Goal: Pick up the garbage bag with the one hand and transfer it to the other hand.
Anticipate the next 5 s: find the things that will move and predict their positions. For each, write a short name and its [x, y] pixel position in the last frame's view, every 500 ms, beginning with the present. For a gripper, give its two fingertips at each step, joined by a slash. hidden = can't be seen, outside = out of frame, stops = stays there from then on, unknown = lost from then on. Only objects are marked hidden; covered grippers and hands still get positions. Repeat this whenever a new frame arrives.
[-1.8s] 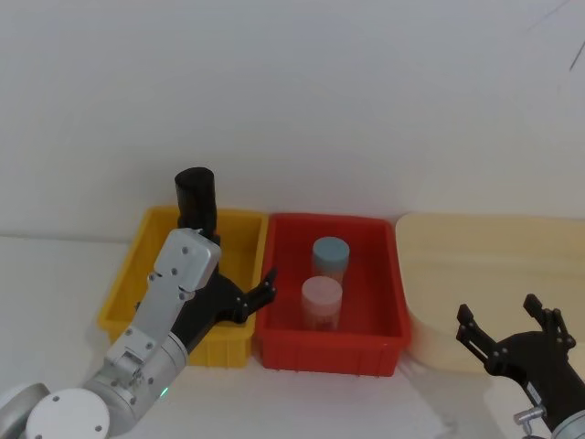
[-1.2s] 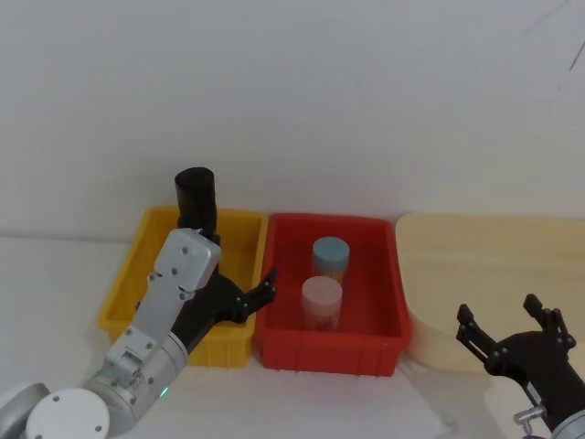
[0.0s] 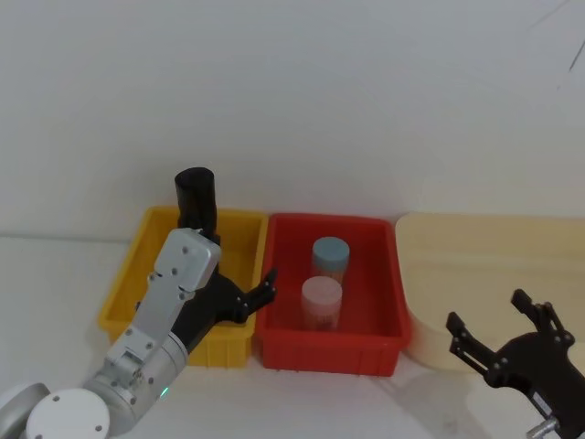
pink-lidded toothpick jar: [322, 305] [322, 305] [322, 305] [322, 305] [322, 305] [322, 305] [321, 306] [323, 303] [346, 287] [409, 261] [471, 235]
robot's right gripper: [449, 318]/[511, 294] [388, 316]/[445, 281] [336, 311]/[387, 274] [304, 309]/[351, 271] [295, 313]/[338, 274] [301, 311]/[342, 272] [300, 312]/[336, 276] [304, 309]/[330, 282] [327, 270]/[356, 244] [398, 200]/[432, 177] [463, 210]/[499, 191]

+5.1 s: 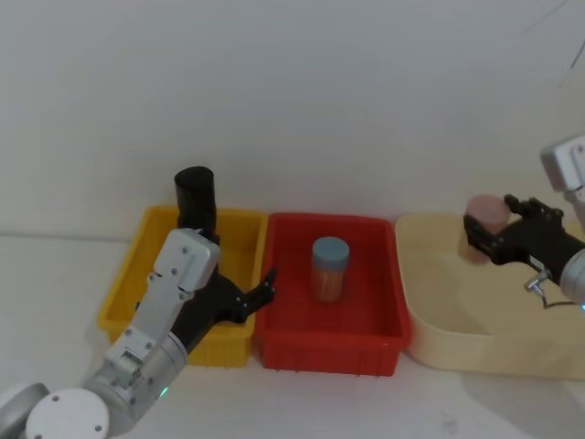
pink-lidded toothpick jar: [484, 230] [489, 262] [495, 295] stops
black garbage bag roll: [191, 270] [191, 270] [191, 270] [191, 270] [191, 270] [191, 270] [191, 270] [191, 270] [192, 269] [196, 266] [202, 254]
robot's left gripper: [222, 233]/[276, 267] [222, 233]/[276, 267] [222, 233]/[276, 267] [227, 236]/[281, 271] [222, 264]/[275, 301] [180, 275]/[238, 309] [140, 251]/[200, 281] [152, 245]/[205, 272] [183, 238]/[229, 265] [205, 238]/[233, 256] [209, 232]/[229, 244]
robot's right gripper: [467, 221]/[503, 202] [464, 253]/[512, 225] [466, 260]/[516, 233] [475, 268]/[528, 245] [483, 272]/[537, 251] stops

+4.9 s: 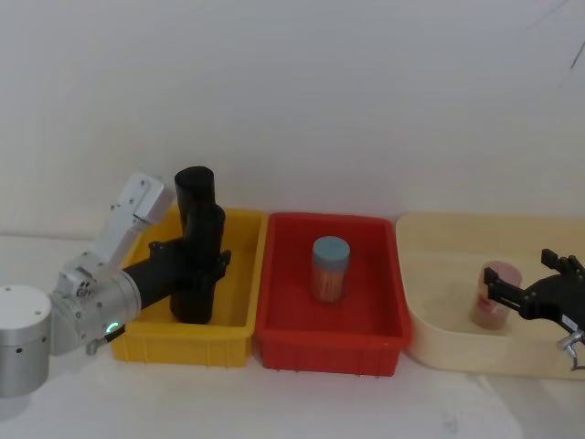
black garbage bag roll: [198, 264] [215, 213] [250, 177] [312, 172] [355, 177] [370, 179] [374, 180] stops
robot's left gripper: [209, 236]/[230, 250] [214, 186]/[233, 198] [260, 146]/[279, 157] [334, 146]/[350, 157] [375, 152]/[391, 163] [388, 154]/[403, 164] [391, 154]/[407, 165] stops
robot's right gripper: [486, 274]/[541, 254] [486, 274]/[541, 254] [486, 274]/[541, 254] [486, 274]/[541, 254] [484, 273]/[538, 253] [447, 259]/[497, 235] [397, 243]/[443, 217] [359, 228]/[403, 202] [332, 226]/[375, 201] [323, 226]/[364, 204] [328, 221]/[353, 208]

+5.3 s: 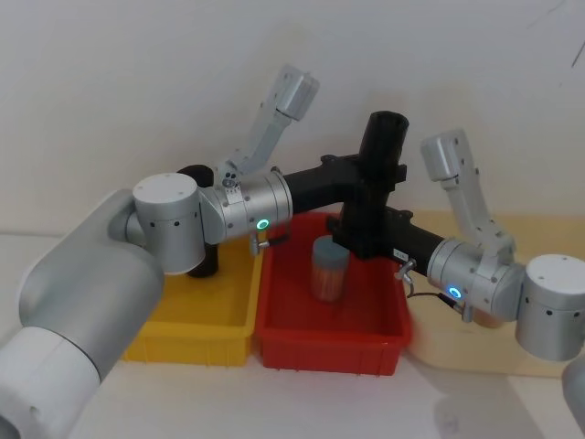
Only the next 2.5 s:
black garbage bag roll: [374, 183] [388, 181] [439, 182] [461, 250] [469, 262] [473, 262]
robot's left gripper: [393, 155]/[408, 165] [387, 150]/[416, 169] [382, 147]/[420, 173] stops
robot's right gripper: [328, 221]/[352, 208] [341, 218]/[367, 205] [393, 213]/[420, 203] [443, 233]/[479, 218] [454, 249]/[502, 226] [460, 244]/[509, 222]

